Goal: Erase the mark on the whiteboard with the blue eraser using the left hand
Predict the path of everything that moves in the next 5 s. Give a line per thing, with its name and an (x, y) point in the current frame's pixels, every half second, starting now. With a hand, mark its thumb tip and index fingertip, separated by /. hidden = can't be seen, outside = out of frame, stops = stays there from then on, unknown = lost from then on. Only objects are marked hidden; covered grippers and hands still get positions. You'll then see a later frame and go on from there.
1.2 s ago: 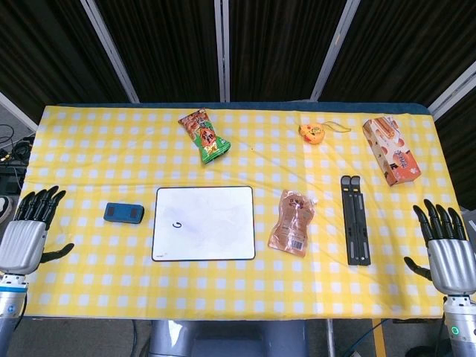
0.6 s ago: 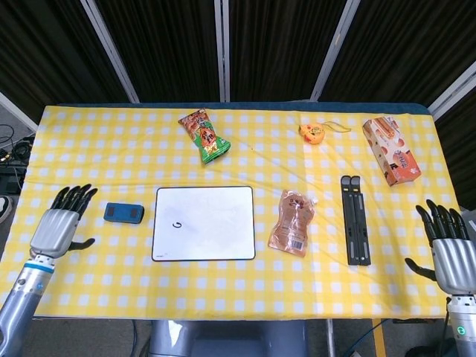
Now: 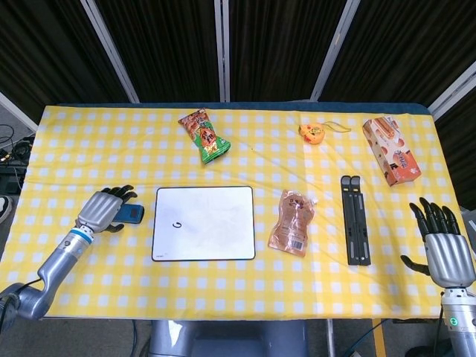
blue eraser: (123, 213) (124, 213) (136, 213) (175, 218) (192, 226) (189, 227) (185, 224) (185, 228) (169, 215) (138, 205) (119, 208)
left hand: (123, 225)/(136, 196) (123, 224)/(133, 198) (135, 225)/(143, 202) (173, 229)/(184, 206) (189, 238)/(201, 216) (186, 238)/(198, 216) (181, 236)/(193, 214) (181, 240)/(194, 218) (166, 227)/(176, 204) (135, 217)/(144, 194) (117, 221)/(123, 197)

